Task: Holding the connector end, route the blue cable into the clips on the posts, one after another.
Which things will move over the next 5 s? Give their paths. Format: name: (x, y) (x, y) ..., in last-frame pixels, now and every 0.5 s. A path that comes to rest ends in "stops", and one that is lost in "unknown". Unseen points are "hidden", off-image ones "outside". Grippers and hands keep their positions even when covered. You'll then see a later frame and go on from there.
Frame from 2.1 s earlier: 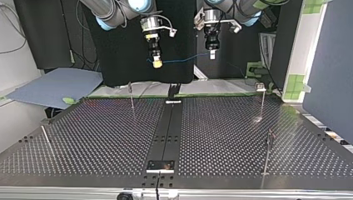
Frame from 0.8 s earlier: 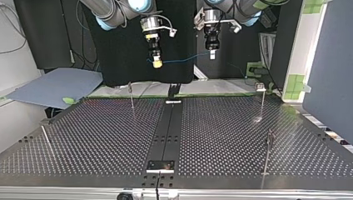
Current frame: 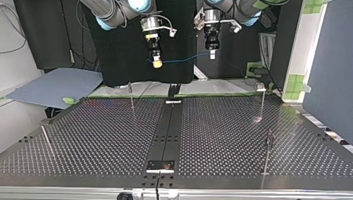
blue cable: (199, 55) (199, 55) (199, 55) (199, 55) (199, 55) (199, 55) (200, 53) (201, 50) stops
robot's left gripper: (212, 58) (212, 58) (212, 58) (212, 58) (212, 58) (212, 58) (213, 58) (213, 58) (212, 51) stops
robot's right gripper: (158, 63) (158, 63) (158, 63) (158, 63) (158, 63) (158, 63) (162, 58) (162, 51) (162, 51) (162, 53) (163, 65)

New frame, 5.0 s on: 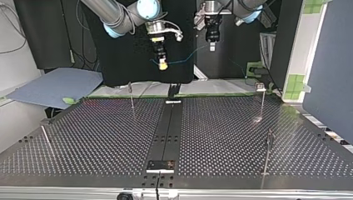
blue cable: (201, 48) (207, 59) (213, 70) (223, 80) (234, 91) (241, 100) (247, 107) (252, 112) (256, 118) (259, 121) (261, 124)
robot's left gripper: (212, 49) (219, 61) (232, 69) (249, 86) (260, 96) (268, 106) (276, 114) (275, 118) (282, 123) (283, 130) (285, 133)
robot's right gripper: (163, 65) (170, 72) (176, 80) (183, 86) (188, 95) (193, 104) (196, 107) (205, 114) (204, 121) (208, 121) (211, 122)

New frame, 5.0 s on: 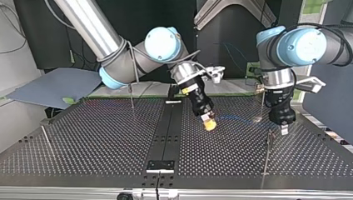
blue cable: (261, 124) (262, 128) (262, 132) (264, 137) (264, 140) (263, 140) (261, 140) (260, 140) (259, 141) stops
robot's left gripper: (285, 133) (284, 139) (284, 144) (295, 147) (295, 158) (295, 159) (292, 160) (293, 157) (289, 148) (276, 125) (281, 119)
robot's right gripper: (211, 122) (211, 124) (204, 128) (202, 129) (197, 133) (194, 141) (189, 145) stops

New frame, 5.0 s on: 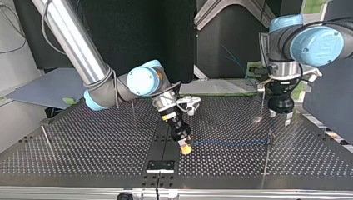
robot's left gripper: (281, 119) (278, 117) (275, 119) (274, 120) (275, 122) (272, 122) (273, 122) (262, 131) (251, 139) (247, 146) (248, 152)

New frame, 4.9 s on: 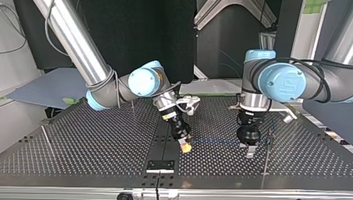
blue cable: (257, 143) (257, 145) (257, 146) (257, 146) (257, 146) (257, 146) (257, 147) (257, 147) (253, 142) (250, 137) (248, 132)
robot's left gripper: (246, 150) (247, 154) (250, 154) (254, 156) (254, 156) (253, 156) (253, 155) (252, 154) (240, 146) (231, 140) (220, 132)
robot's right gripper: (188, 144) (188, 144) (188, 144) (188, 143) (188, 143) (188, 143) (188, 143) (189, 142) (186, 140) (176, 133) (173, 122)

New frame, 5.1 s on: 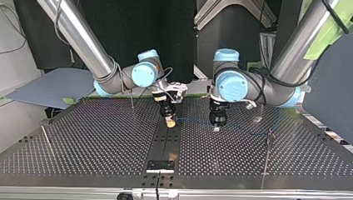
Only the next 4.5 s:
blue cable: (248, 131) (245, 129) (242, 126) (237, 124) (233, 122) (229, 120) (226, 117) (223, 114) (221, 110) (221, 108)
robot's left gripper: (216, 129) (206, 121) (199, 111) (184, 99) (176, 90) (169, 82) (162, 73) (158, 69) (156, 66) (154, 67)
robot's right gripper: (172, 120) (168, 110) (164, 102) (159, 94) (153, 85) (144, 78) (136, 72) (126, 68) (123, 69) (122, 70)

